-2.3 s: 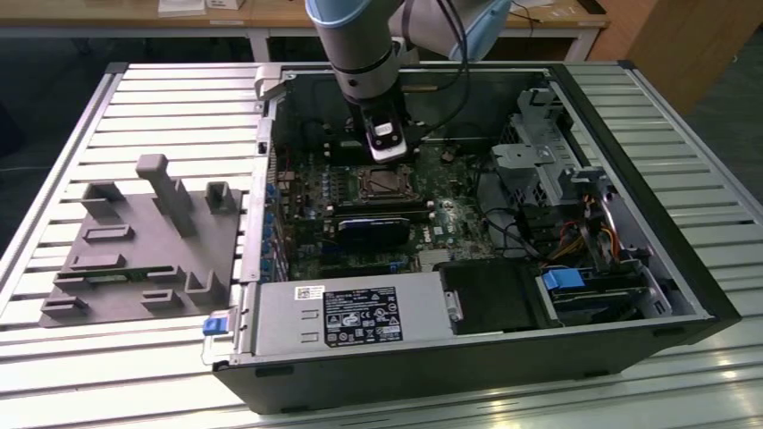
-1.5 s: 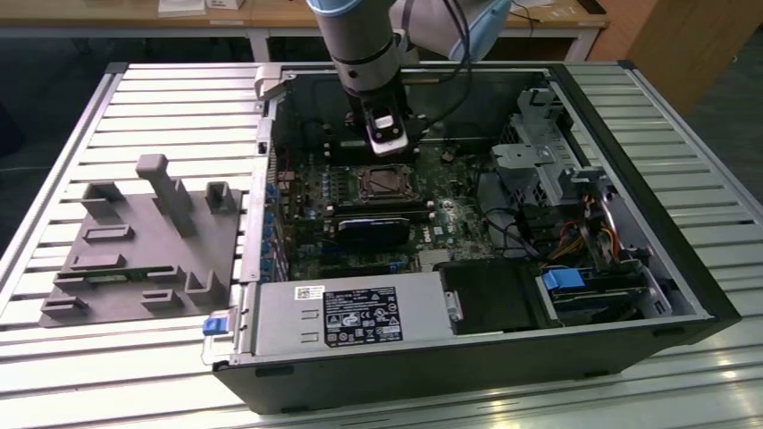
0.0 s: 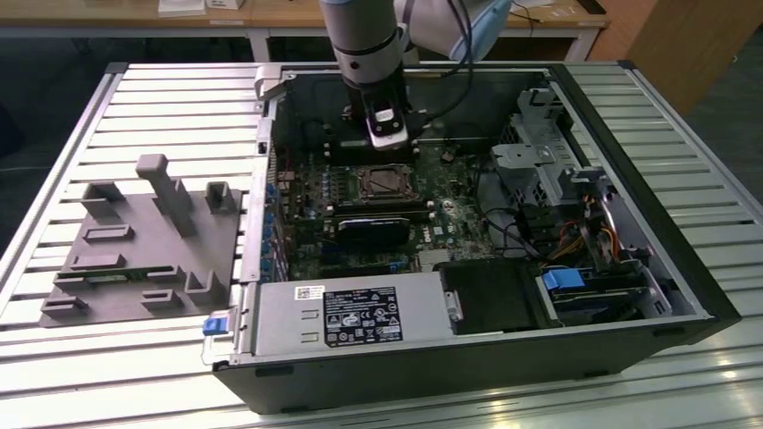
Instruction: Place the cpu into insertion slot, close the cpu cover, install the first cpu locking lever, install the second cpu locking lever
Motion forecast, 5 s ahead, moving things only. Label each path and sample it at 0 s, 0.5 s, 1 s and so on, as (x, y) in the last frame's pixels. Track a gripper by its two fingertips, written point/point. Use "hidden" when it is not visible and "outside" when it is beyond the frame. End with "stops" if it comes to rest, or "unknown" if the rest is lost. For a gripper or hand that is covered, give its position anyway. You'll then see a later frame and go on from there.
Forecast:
gripper: (392, 161)/(392, 160) (389, 163)/(389, 163) (389, 167)/(389, 167) (390, 172)/(389, 172) (389, 177)/(389, 177) (387, 180)/(386, 180) stops

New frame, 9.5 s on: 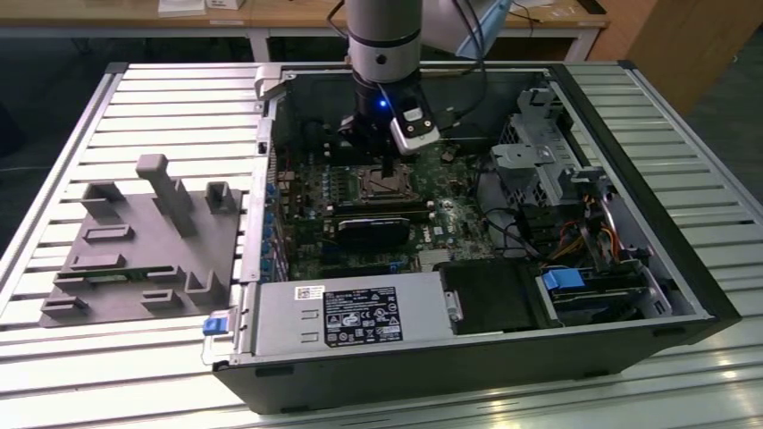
gripper: (390, 178)/(390, 178) (391, 183)/(391, 183) (392, 184)/(391, 184) (392, 188)/(392, 188) (393, 192)/(392, 192) (390, 194)/(390, 194) (388, 193)/(387, 193) (386, 195)/(385, 195) (383, 198)/(383, 198) (379, 199)/(379, 198) (376, 198)/(376, 198)

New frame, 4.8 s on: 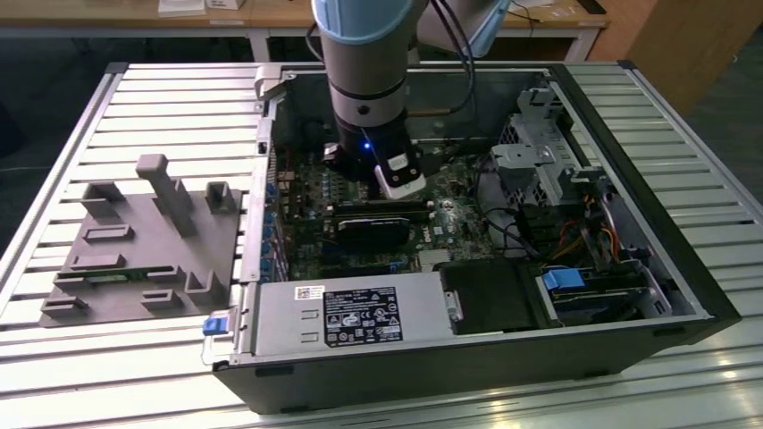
gripper: (377, 198)/(377, 198) (375, 198)/(374, 198) (373, 201)/(373, 201) (372, 202)/(371, 202) (370, 203)/(369, 203) (368, 205)/(368, 205) (366, 204)/(366, 204) stops

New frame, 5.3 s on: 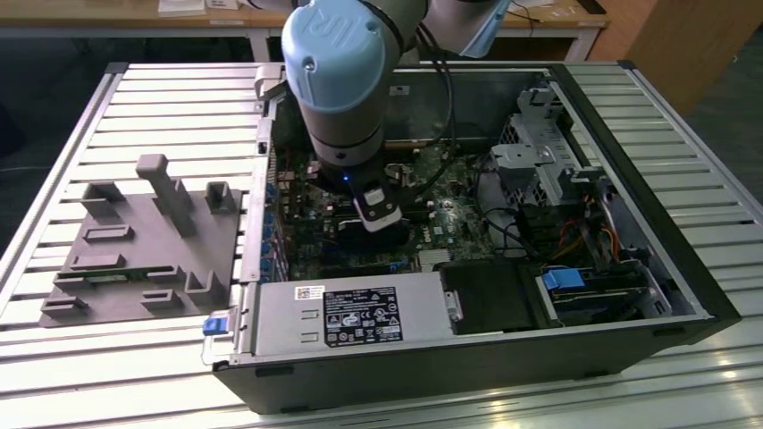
gripper: (361, 205)/(361, 205) (360, 206)/(360, 206) (360, 206)/(360, 206) (360, 203)/(360, 203) (360, 199)/(360, 199) (363, 198)/(362, 198) (372, 197)/(371, 197) (381, 197)/(380, 197) (388, 196)/(387, 196) stops

